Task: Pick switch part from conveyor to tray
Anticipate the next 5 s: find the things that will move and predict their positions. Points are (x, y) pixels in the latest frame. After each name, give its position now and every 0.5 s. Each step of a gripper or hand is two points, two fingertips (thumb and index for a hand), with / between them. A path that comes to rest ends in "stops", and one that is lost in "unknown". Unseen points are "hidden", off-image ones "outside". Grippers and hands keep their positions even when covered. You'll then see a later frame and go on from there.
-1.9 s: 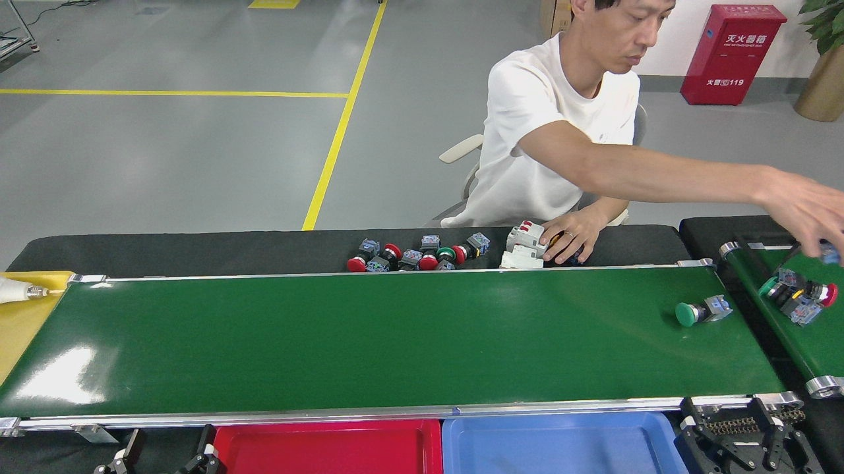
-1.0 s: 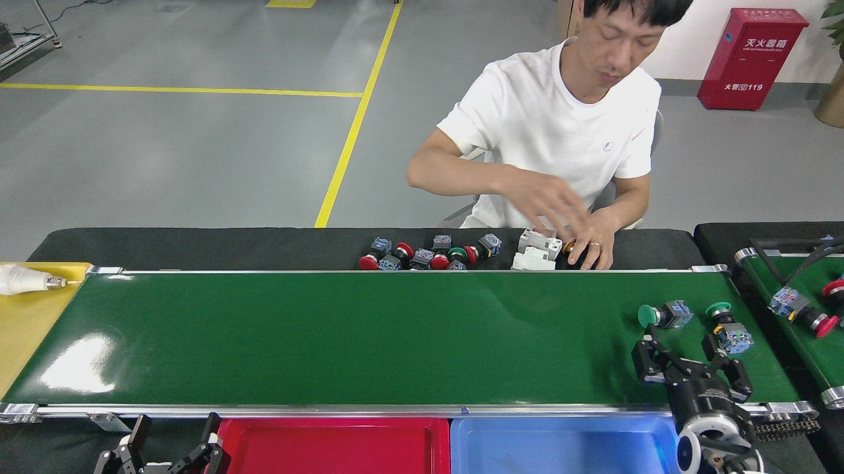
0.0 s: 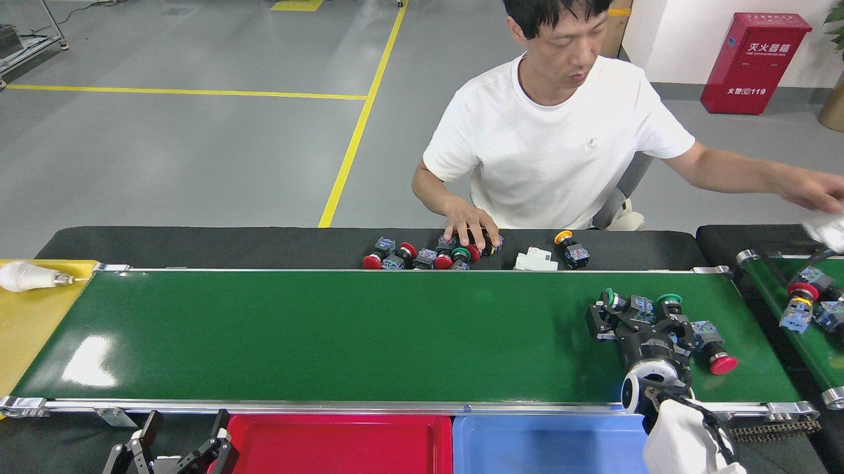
green push-button switch: (628, 305) (607, 302) (504, 360) (413, 424) (394, 458) (389, 462) (391, 462) (393, 462) (389, 462) (382, 463) (370, 469)
green push-button switch: (675, 321) (649, 311) (624, 309) (598, 308) (575, 309) (543, 307) (519, 306) (497, 305) (463, 304) (426, 304) (398, 303)
red push-button switch: (712, 346) (689, 348) (659, 348) (630, 350) (606, 351) (573, 349) (545, 348) (522, 345) (487, 343) (449, 341) (418, 341)
red push-button switch: (799, 308) (747, 353) (720, 355) (692, 357) (668, 359) (634, 356) (605, 357) (581, 356) (559, 345) (488, 423) hidden
yellow push-button switch: (836, 325) (817, 330) (775, 346) (739, 356) (714, 360) (680, 357) (653, 358) (633, 356) (594, 339) (555, 334) (525, 333)
green push-button switch: (823, 287) (819, 299) (813, 310) (774, 337) (737, 349) (703, 347) (676, 348) (653, 347) (619, 339) (580, 333) (549, 333)
white circuit breaker: (831, 234) hidden hidden (837, 311) (825, 318) (778, 329) (722, 337) (699, 338) (662, 334) (623, 329) (593, 329)
white circuit breaker: (537, 262) (539, 263) (541, 263) (543, 263) (548, 264) (545, 265) (548, 265) (551, 265) (546, 265) (535, 261) (520, 254)
red push-button switch: (485, 246) (486, 246) (479, 249) (469, 250) (529, 211) hidden hidden (829, 329) (739, 325) (689, 320) (661, 319)
green push-button switch: (460, 261) (464, 261) (471, 261) (474, 260) (541, 212) hidden hidden (842, 302) (827, 336) (739, 339) (696, 339)
red push-button switch: (444, 252) (447, 253) (457, 251) (460, 250) (526, 207) hidden hidden hidden (826, 302) (810, 304) (770, 330)
yellow push-button switch: (571, 249) (575, 250) (576, 247) (580, 245) (584, 246) (583, 245) (587, 247) (579, 246) (561, 244) (546, 246) (539, 242)
red push-button switch: (378, 253) (382, 253) (383, 253) (385, 253) (389, 252) (388, 252) (390, 252) (396, 252) (443, 253) (452, 252) (439, 247)
red push-button switch: (400, 257) (404, 257) (404, 257) (406, 257) (410, 256) (409, 255) (411, 255) (417, 255) (464, 253) (472, 253) (458, 248)
red push-button switch: (425, 262) (429, 262) (429, 262) (431, 262) (436, 261) (433, 261) (436, 261) (442, 260) (486, 254) (496, 251) (482, 248)
hand on the left: (447, 238)/(464, 245) (433, 245)/(444, 250) (449, 242)/(463, 252) (457, 239)/(468, 256) (523, 206)/(547, 203) (790, 257)/(797, 259) (724, 259)/(739, 284) (431, 228)/(412, 238) (483, 237)/(471, 257) (500, 239)/(482, 261) (487, 243)/(468, 255)
hand on the right: (807, 207)/(839, 211) (825, 241)/(837, 249) (657, 239)/(668, 254) (560, 237)/(571, 257) (564, 237)/(575, 256) (563, 235)/(574, 254) (568, 241)/(580, 257) (560, 242)/(570, 252) (540, 236)/(552, 240) (517, 245)/(537, 259) (515, 236)/(519, 257)
robot's left gripper: (162, 415)/(225, 414) (168, 415)/(230, 414) (169, 414)/(230, 413) (170, 415)/(232, 414) (170, 405)/(232, 404) (170, 407)/(232, 406) (179, 405)/(240, 405) (234, 390)/(291, 401) (299, 356)/(352, 381) (335, 344)/(384, 371) (349, 311)/(395, 335)
robot's right gripper: (660, 308)/(608, 298) (628, 296)/(599, 292) (549, 322)/(519, 327) (427, 394)/(388, 443) (467, 366)/(425, 405) (660, 370)/(604, 369) (635, 374)/(577, 375) (608, 358)/(564, 356) (564, 338)/(554, 338) (490, 424)/(480, 432) (443, 431)/outside

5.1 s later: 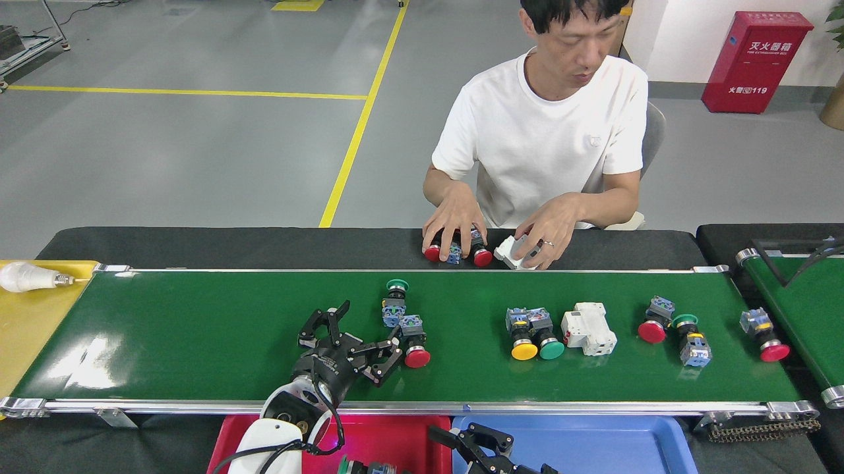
green push-button switch: (368, 470) (367, 466) (368, 464) (376, 462) (381, 461) (384, 461) (380, 462) (372, 463) (368, 465) (369, 464) (377, 461)
green push-button switch: (394, 303) (364, 303) (339, 305) (308, 370) (301, 424) (308, 436) (305, 444) (297, 449) (292, 450) (294, 449) (301, 445)
red push-button switch: (413, 341) (405, 324) (393, 317) (378, 315) (359, 314) (332, 312) (298, 313) (262, 312) (224, 300) (228, 290) (232, 288)
yellow push-button switch: (521, 333) (488, 332) (461, 332) (441, 332) (421, 331) (392, 330) (358, 330) (318, 332) (278, 333) (268, 332) (258, 327)
green push-button switch: (545, 333) (513, 331) (485, 331) (465, 332) (444, 331) (416, 329) (381, 329) (342, 330) (302, 332) (292, 329) (285, 324)
white circuit breaker: (588, 329) (555, 326) (528, 326) (508, 327) (493, 318) (483, 302) (505, 347) (603, 432) (600, 451) (605, 452) (611, 455)
white circuit breaker: (517, 253) (738, 267) (827, 299) (829, 325) (811, 338) (770, 351) (727, 351) (682, 342) (640, 339) (615, 338) (596, 342)
red push-button switch: (657, 319) (624, 317) (598, 317) (580, 320) (563, 320) (542, 312) (510, 307) (471, 304) (432, 304) (409, 303) (393, 302)
green push-button switch: (691, 340) (657, 337) (630, 337) (612, 342) (592, 344) (563, 341) (527, 339) (487, 338) (446, 338) (421, 338) (402, 337)
red push-button switch: (764, 334) (731, 334) (704, 337) (688, 344) (670, 349) (641, 349) (605, 345) (564, 341) (522, 339) (498, 338) (478, 338)
yellow push-button switch: (538, 241) (531, 239) (533, 239) (579, 228) (715, 239) (806, 297) (820, 323) (739, 343) (699, 340) (674, 341) (657, 346)
red push-button switch: (437, 246) (432, 245) (435, 245) (449, 241) (515, 232) (644, 226) hidden (831, 304) (801, 304) (761, 331) (744, 342)
red push-button switch: (455, 248) (450, 247) (454, 245) (467, 241) (525, 223) (645, 207) hidden hidden (828, 305) (809, 309) (769, 335)
red push-button switch: (479, 248) (474, 246) (477, 245) (490, 238) (543, 211) (658, 186) hidden hidden (843, 287) (832, 292) (827, 302)
hand on the left: (484, 244)/(466, 254) (478, 240)/(461, 254) (482, 238)/(464, 253) (494, 231)/(476, 247) (546, 203)/(537, 225) (653, 177)/(660, 205) (779, 214)/(786, 231) (813, 254)/(832, 288) (635, 206)/(631, 218) (520, 231)/(530, 235) (552, 231)/(543, 237)
hand on the right: (516, 234)/(516, 255) (736, 244)/(748, 253) (688, 225)/(695, 237) (595, 211)/(603, 229) (650, 209)/(668, 223) (626, 210)/(635, 222) (589, 207)/(585, 219) (626, 210)/(631, 215) (789, 239)/(824, 236) outside outside
robot's left gripper: (352, 307)/(398, 330) (350, 294)/(391, 313) (356, 302)/(356, 302) (317, 346)/(319, 347) (281, 405)/(330, 438) (180, 402)/(241, 408) (192, 381)/(252, 389) (216, 323)/(270, 327) (204, 302)/(256, 303) (234, 289)/(237, 289) (240, 282)/(242, 282)
robot's right gripper: (441, 428)/outside (541, 359)/(498, 383) (646, 374)/(592, 377) (559, 332)/(510, 340) (513, 311)/(481, 318) (495, 310)/(482, 315) (512, 354)/(501, 366) (622, 438)/(608, 452) (644, 420)/(604, 448) (672, 344)/(620, 347) (666, 367)/(611, 364)

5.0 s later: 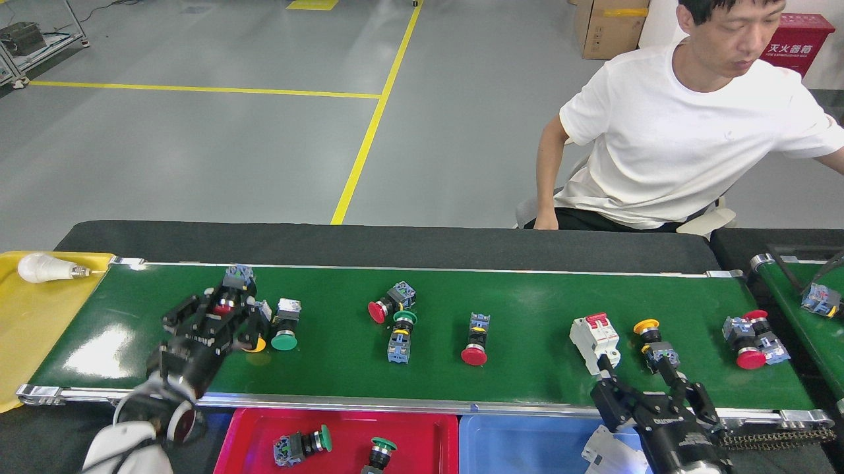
red push-button switch: (232, 288) (308, 411) (316, 463) (314, 473) (310, 473) (307, 473) (317, 472) stops
yellow push-button switch: (257, 327) (238, 321) (207, 319) (174, 321) (143, 324) (140, 318) (181, 334) (294, 413) (314, 425) stops
green push-button switch: (285, 324) (261, 320) (232, 319) (199, 321) (171, 319) (163, 317) (205, 340) (313, 431) (364, 437) stops
white circuit breaker: (595, 342) (575, 343) (550, 357) (503, 440) (501, 471) (499, 473) hidden hidden hidden hidden hidden
red push-button switch: (392, 302) (375, 299) (345, 298) (313, 299) (282, 299) (250, 301) (238, 294) (227, 286) (202, 285) (173, 284) (145, 284)
green push-button switch: (401, 337) (380, 336) (350, 335) (316, 334) (283, 334) (249, 336) (235, 328) (220, 321) (194, 318) (165, 319) (133, 319)
red push-button switch: (476, 338) (455, 340) (424, 337) (390, 337) (357, 336) (323, 337) (308, 331) (291, 326) (264, 323) (233, 322) (203, 321)
yellow push-button switch: (655, 346) (636, 350) (604, 349) (568, 346) (534, 343) (500, 341) (482, 341) (462, 341) (432, 339) (401, 337) (369, 334)
red push-button switch: (742, 342) (727, 350) (695, 348) (658, 343) (624, 339) (589, 336) (573, 338) (564, 332) (559, 319) (503, 345) (367, 458)
red push-button switch: (766, 337) (751, 346) (718, 344) (682, 340) (646, 336) (611, 334) (595, 338) (590, 335) (578, 320) (524, 338) (396, 447)
red push-button switch: (827, 303) (834, 323) (795, 351) (757, 352) (720, 346) (683, 341) (667, 348) (655, 349) (639, 343) (609, 338) (573, 335)
green push-button switch: hidden hidden hidden (837, 334) (797, 338) (724, 356) (704, 369) (685, 374) (656, 371) (623, 368) (584, 364)
green push-button switch: hidden hidden hidden hidden hidden hidden hidden hidden hidden (753, 233) (697, 263)
hand on the left: (555, 230)/(545, 237) (571, 233)/(560, 240) (568, 233)/(556, 240) (560, 231)/(548, 237) (554, 229)/(543, 237) (549, 229)/(538, 237) (566, 233)/(554, 239) (580, 235)/(568, 242) (580, 236)/(569, 242) (576, 234)/(564, 242) (571, 234)/(562, 242)
hand on the right: outside outside outside outside (826, 169)/(841, 171) (819, 234)/(840, 233) (829, 252)/(842, 249) (839, 256)/(843, 257) (837, 259)/(843, 259) (733, 226)/(753, 230) (679, 258)/(691, 271)
robot's left gripper: (243, 290)/(246, 291) (286, 397)/(334, 435) (198, 397)/(255, 412) (146, 353)/(203, 354) (130, 333)/(185, 329) (154, 315)/(162, 315) (195, 324)/(202, 325) (307, 416)/(335, 444) (194, 390)/(248, 411) (118, 403)/(176, 406) (148, 339)/(201, 340)
robot's right gripper: (659, 360)/(604, 358) (577, 320)/(563, 321) (546, 336)/(540, 338) (535, 397)/(497, 439) (573, 366)/(529, 390) (658, 400)/(601, 398) (631, 358)/(574, 355) (606, 333)/(554, 329) (581, 322)/(557, 321) (518, 340)/(494, 351) (405, 428)/outside

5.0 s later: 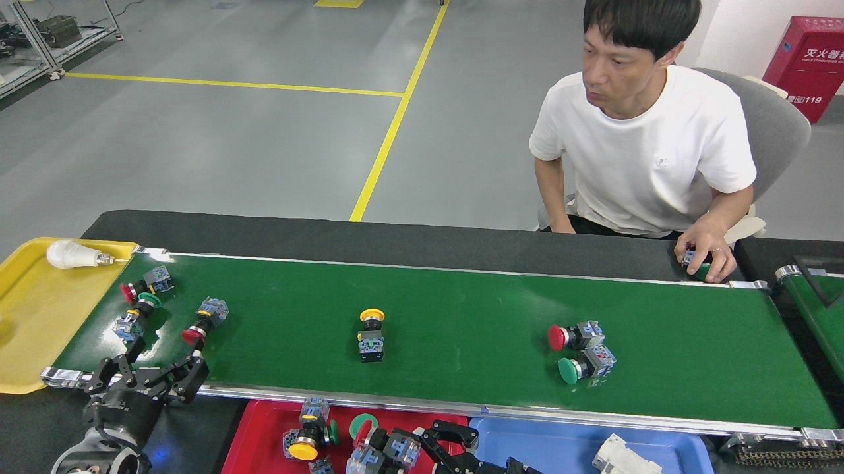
green push-button switch: (386, 461) (377, 465) (374, 466) (377, 466) (383, 465) (385, 465) (376, 466) (364, 469) stops
red push-button switch: (148, 284) (116, 286) (86, 291) (72, 300) (70, 299) (65, 308) (44, 293) (362, 226) (534, 252) (548, 256) (557, 262)
green push-button switch: (136, 319) (104, 319) (70, 325) (49, 337) (64, 328) (66, 325) (39, 304) (351, 219) (506, 243) (531, 247) (540, 246)
red push-button switch: (206, 321) (175, 321) (182, 341) (220, 418) (255, 449) (269, 466) (260, 470) stops
yellow push-button switch: (372, 334) (337, 333) (303, 333) (278, 330) (263, 324) (238, 320) (200, 322) (169, 324) (182, 319) (253, 440) hidden
red push-button switch: (394, 445) (417, 470) (416, 473) (421, 473) (428, 473) (430, 473) hidden hidden hidden hidden hidden
red push-button switch: (576, 336) (540, 331) (505, 329) (478, 328) (456, 323) (429, 320) (391, 320) (358, 319) (335, 316) (308, 316) (279, 315)
green push-button switch: (587, 365) (551, 360) (513, 357) (483, 356) (455, 352) (435, 352) (417, 416) (431, 430) stops
green push-button switch: (698, 263) (693, 260) (693, 261) (710, 267) (714, 271) (714, 271) (701, 266) (692, 262) (696, 264) stops
hand on the left: (574, 234)/(564, 242) (537, 231)/(541, 239) (426, 175)/(440, 191) (241, 205)/(245, 214) (137, 271)/(125, 274) (81, 317)/(51, 322) (56, 307)/(13, 318) (381, 222)/(367, 242) (519, 231)/(521, 243) (545, 236)/(547, 254) (548, 241)/(550, 259)
hand on the right: (679, 258)/(691, 271) (676, 255)/(685, 267) (675, 256)/(689, 267) (668, 261)/(693, 270) (568, 244)/(582, 251) outside outside outside outside outside outside
robot's left gripper: (147, 343)/(201, 344) (172, 318)/(203, 319) (186, 318)/(189, 318) (257, 430)/(267, 437) (258, 430)/(307, 471) (144, 405)/(200, 414) (167, 339)/(220, 344) (168, 321)/(197, 321) (192, 320)/(194, 320) (251, 441)/(260, 448) (218, 441)/outside
robot's right gripper: (407, 426)/outside (476, 360)/(433, 395) (635, 397)/(580, 401) (616, 371)/(562, 378) (482, 339)/(435, 359) (442, 330)/(419, 340) (416, 389)/(388, 423) (405, 401)/(373, 454) (648, 309)/(599, 314) (750, 415)/(688, 406) (762, 430)/(698, 420)

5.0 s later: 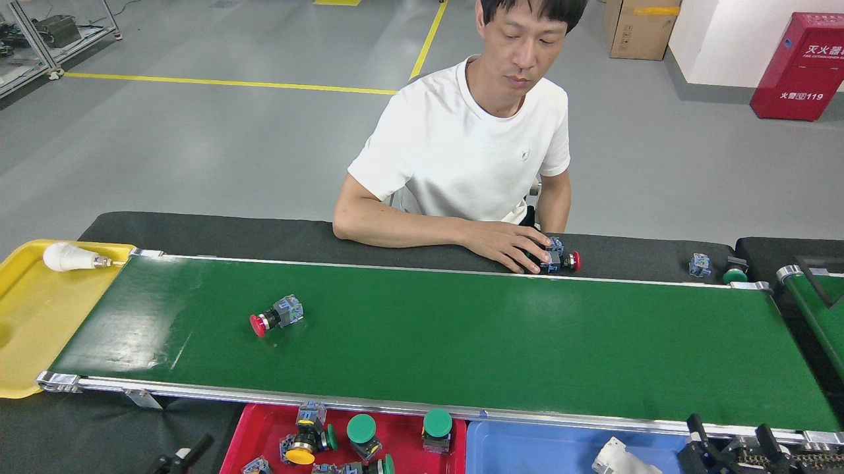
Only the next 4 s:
yellow push-button switch: (306, 432) (306, 431) (303, 431) (297, 433) (298, 433) (302, 431) (301, 433) (295, 442) (290, 461)
green push-button switch: (363, 436) (362, 435) (359, 435) (353, 436) (354, 436) (359, 435) (358, 436) (353, 438) (346, 441)
white circuit breaker: (626, 462) (625, 461) (620, 458) (614, 454) (615, 455) (620, 457) (619, 457) (615, 455) (607, 452)
red push-button switch: (558, 262) (558, 262) (554, 260) (544, 258) (545, 258) (553, 259) (551, 259) (544, 258) (533, 255)
red push-button switch: (277, 315) (249, 314) (216, 313) (194, 309) (206, 319) (237, 396) (287, 454) hidden hidden
green push-button switch: (437, 431) (436, 429) (433, 428) (427, 426) (427, 426) (433, 427) (432, 427) (426, 428) (419, 429)
green push-button switch: (700, 265) (697, 264) (691, 262) (681, 258) (681, 258) (690, 261) (688, 260) (680, 258) (667, 252)
hand on the left: (549, 241)/(550, 259) (546, 243)/(550, 260) (540, 244)/(545, 260) (532, 244)/(535, 259) (532, 244)/(536, 258) (533, 241)/(536, 256) (466, 271)/(465, 288) (335, 400)/(315, 423) (307, 471)/(277, 473)
hand on the right: outside outside outside outside outside outside outside (505, 196)/(497, 218) (456, 266)/(459, 294)
robot's left gripper: (210, 439)/(261, 473) (113, 382)/(170, 386) (165, 332)/(216, 335) (192, 302)/(216, 303) (216, 298)/(218, 299) (240, 411)/(245, 414) (251, 438)/outside (183, 408)/(239, 420) (159, 402)/(219, 405)
robot's right gripper: (762, 431)/(699, 420) (758, 434)/(695, 425) (755, 433)/(692, 426) (747, 430)/(685, 424) (746, 430)/(684, 425) (746, 431)/(684, 426) (745, 430)/(684, 425) (759, 419)/(696, 415) (729, 413)/(669, 415)

